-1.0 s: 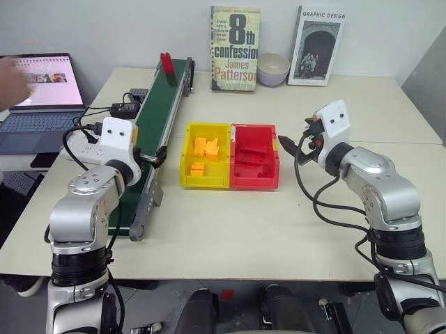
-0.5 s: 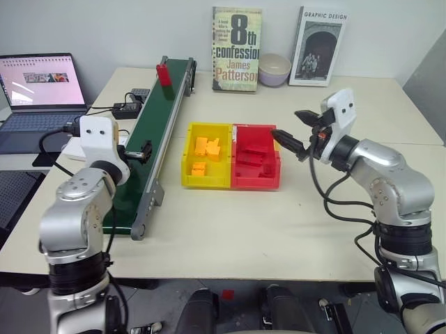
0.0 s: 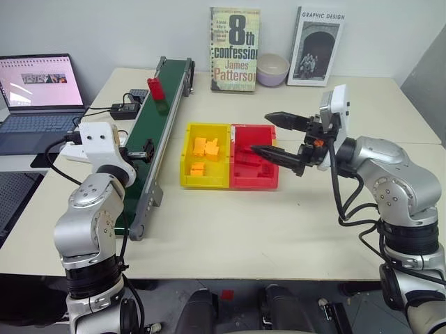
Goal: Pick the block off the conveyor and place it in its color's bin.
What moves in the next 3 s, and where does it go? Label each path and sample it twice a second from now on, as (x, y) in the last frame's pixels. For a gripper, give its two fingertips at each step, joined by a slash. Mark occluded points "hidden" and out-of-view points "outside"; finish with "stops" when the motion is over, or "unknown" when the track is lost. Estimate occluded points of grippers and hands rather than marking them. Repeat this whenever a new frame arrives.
red block: (155, 89) (148, 104) (140, 122) (133, 145) (135, 155) (165, 114) (254, 134)
left gripper: (151, 140)/(116, 139) (152, 141)/(118, 140) (154, 143)/(121, 142) (152, 147)/(123, 146) (145, 155)/(128, 154) (178, 118)/(157, 114) (263, 145)/(250, 130)
right gripper: (250, 148)/(264, 116) (249, 153)/(260, 118) (245, 160)/(254, 122) (249, 156)/(259, 119) (248, 135)/(261, 101) (272, 138)/(291, 106) (282, 161)/(309, 136)

